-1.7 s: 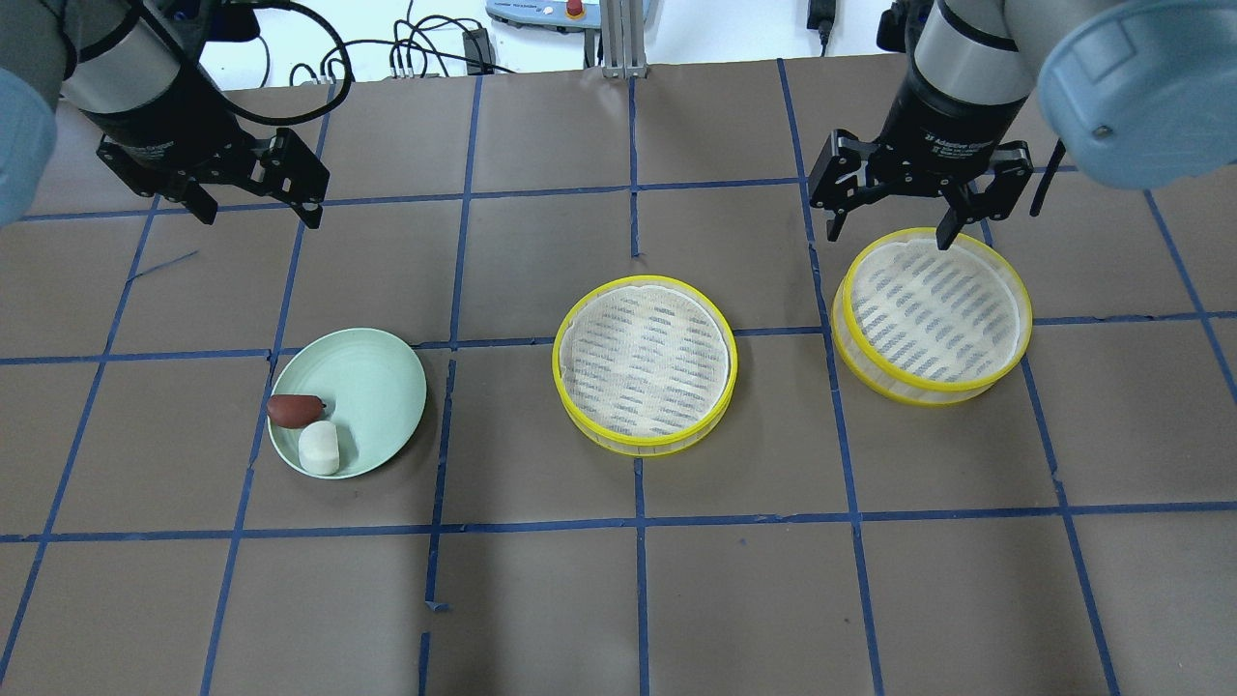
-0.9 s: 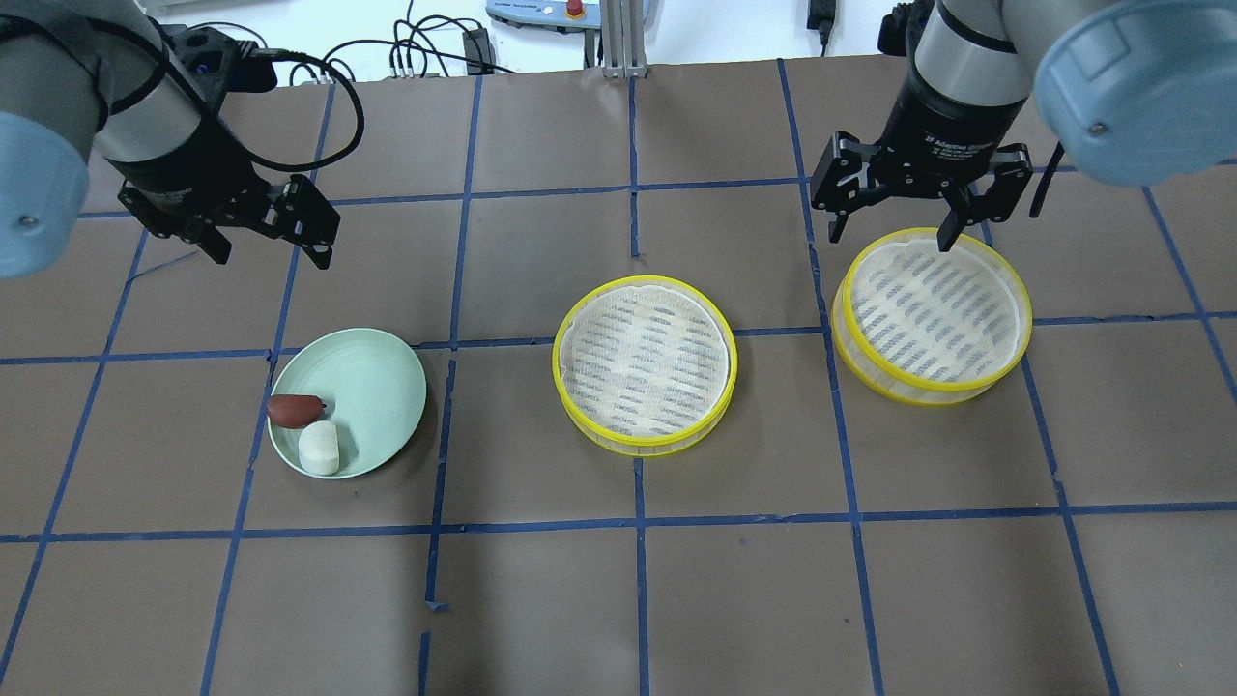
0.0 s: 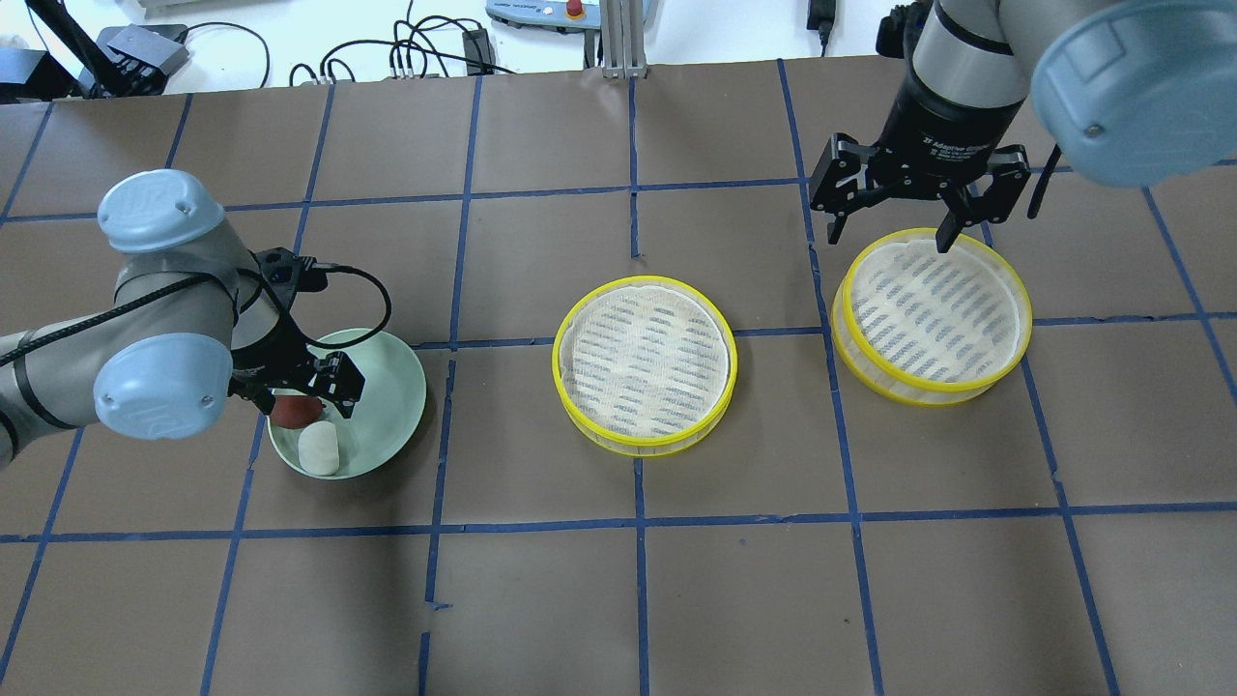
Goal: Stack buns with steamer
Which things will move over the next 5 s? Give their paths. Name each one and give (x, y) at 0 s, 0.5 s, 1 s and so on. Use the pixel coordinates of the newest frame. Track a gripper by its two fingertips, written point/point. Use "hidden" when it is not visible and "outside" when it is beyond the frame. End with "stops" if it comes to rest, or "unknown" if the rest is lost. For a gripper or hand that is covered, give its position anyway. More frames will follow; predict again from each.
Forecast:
white bun: (319, 447) (319, 447) (319, 447) (375, 411) (454, 362) (554, 356) (618, 356) (608, 358) (601, 360) hidden hidden
yellow steamer tray: (932, 315) (932, 315) (932, 315) (933, 315) (935, 315) (930, 299) (914, 269) (788, 278) (685, 290) (651, 316) (642, 335)
robot's left gripper: (273, 404)/(348, 407) (282, 434)/(350, 437) (301, 444)/(340, 446) (324, 409)/(331, 409) (446, 352)/(453, 351) (617, 329)/(621, 327) (614, 332)/(662, 319) (558, 317)/(632, 308) (443, 284)/(516, 284) (337, 319)/(408, 325) (303, 357)/(374, 365)
robot's right gripper: (836, 235)/(935, 244) (900, 217)/(1000, 227) (1022, 241)/(1106, 238) (1004, 290)/(1071, 283) (1009, 302)/(1038, 299) (1029, 285)/(1035, 284) (998, 253)/(1005, 252) (858, 258)/(865, 258) (780, 282)/(786, 282) (743, 307)/(749, 307) (735, 329)/(741, 328)

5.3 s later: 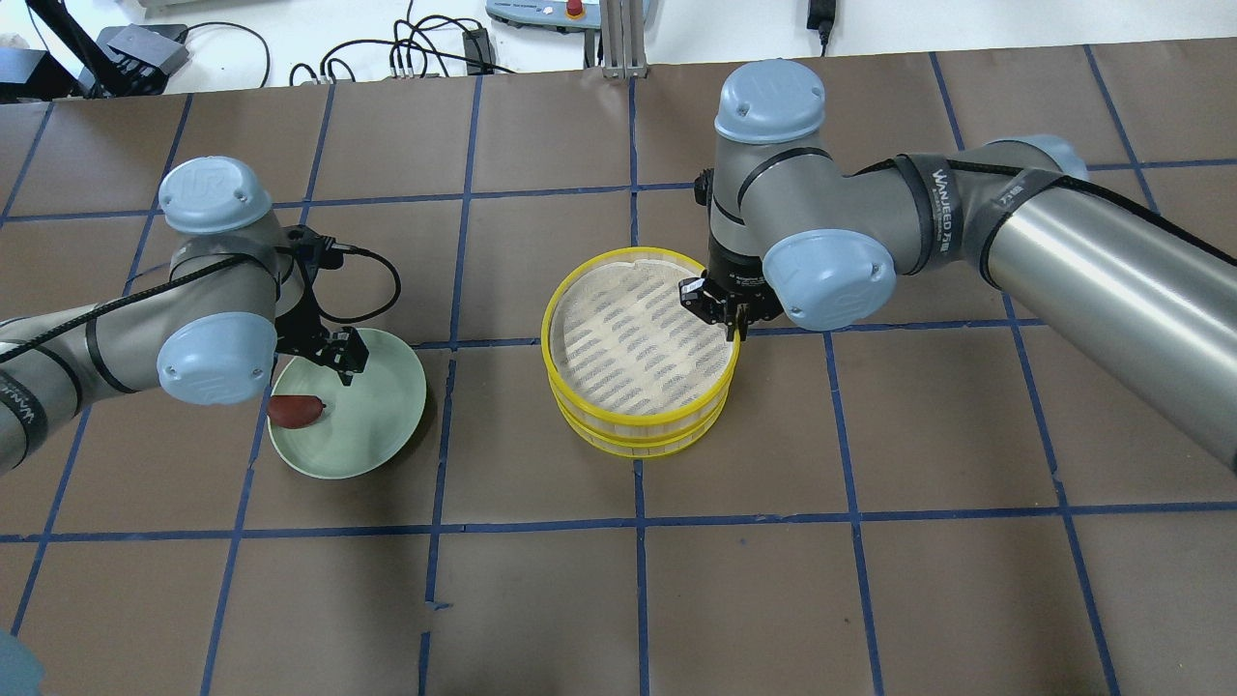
reddish-brown bun: (296, 410) (298, 411) (300, 412) (372, 379) (472, 345) (571, 310) (593, 310) (601, 315) stops
robot's left gripper: (274, 370)/(346, 379) (263, 386)/(316, 393) (293, 396)/(306, 397) (301, 358)/(305, 358) (397, 286)/(401, 285) (560, 285)/(564, 284) (604, 299)/(632, 291) (537, 275)/(614, 264) (360, 252)/(446, 248) (256, 253)/(357, 245) (255, 254)/(356, 246)
robot's right gripper: (732, 333)/(739, 333) (724, 339)/(741, 338) (729, 297)/(791, 296) (806, 221)/(902, 227) (819, 223)/(923, 230) stops

